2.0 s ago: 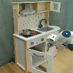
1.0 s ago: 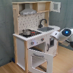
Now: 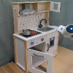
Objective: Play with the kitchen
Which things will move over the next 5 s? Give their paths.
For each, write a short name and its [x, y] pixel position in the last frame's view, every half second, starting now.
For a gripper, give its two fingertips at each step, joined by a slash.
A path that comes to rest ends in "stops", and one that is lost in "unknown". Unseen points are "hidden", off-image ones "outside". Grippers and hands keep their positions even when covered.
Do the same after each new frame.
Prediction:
gripper: [61, 33]/[68, 37] [64, 29]/[71, 33] [68, 23]/outside [72, 17]/outside outside outside outside outside outside outside outside

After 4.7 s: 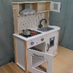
gripper: outside outside outside outside outside outside outside outside outside [72, 6]/[72, 6] [69, 7]/[69, 7]

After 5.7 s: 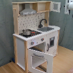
white toy microwave door: [55, 7] [55, 7] [53, 7] [51, 7] [49, 7] [47, 7] [46, 7] [45, 7] stops
gripper: [64, 6]/[64, 6] [60, 6]/[60, 6] [56, 7]/[56, 7] [52, 6]/[52, 6] [50, 5]/[50, 5] [46, 5]/[46, 5] [44, 6]/[44, 6] [42, 6]/[42, 6] [43, 4]/[43, 4] [44, 0]/[45, 5] outside/[46, 5]

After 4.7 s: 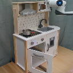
gripper: outside/[45, 6] outside/[47, 5] outside/[49, 5] [47, 1]/[48, 8] [46, 4]/[48, 11] [47, 8]/[49, 15] [46, 12]/[49, 19] [44, 17]/[48, 23] [42, 18]/[46, 24] [40, 17]/[45, 22] [39, 16]/[43, 22]

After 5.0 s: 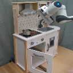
gripper: [39, 16]/[43, 22] [38, 18]/[43, 23] [38, 20]/[43, 24] [37, 22]/[42, 26] [36, 23]/[42, 26] [36, 24]/[42, 26] [35, 24]/[41, 26] [34, 25]/[40, 27] [32, 27]/[38, 29] [30, 28]/[37, 30] [29, 29]/[35, 31]

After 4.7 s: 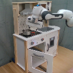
small steel pot: [27, 32] [27, 32] [27, 32] [27, 32] [27, 32] [27, 32] [27, 32] [28, 32] [31, 29] [34, 27] [37, 25]
gripper: [30, 28]/[36, 30] [29, 29]/[35, 31] [28, 28]/[34, 30] [29, 27]/[35, 29] [30, 26]/[36, 27] [30, 29]/[36, 30] [30, 32]/[35, 32] [33, 32]/[33, 32] [35, 30]/[35, 30] [39, 27]/[39, 27] [41, 25]/[41, 25]

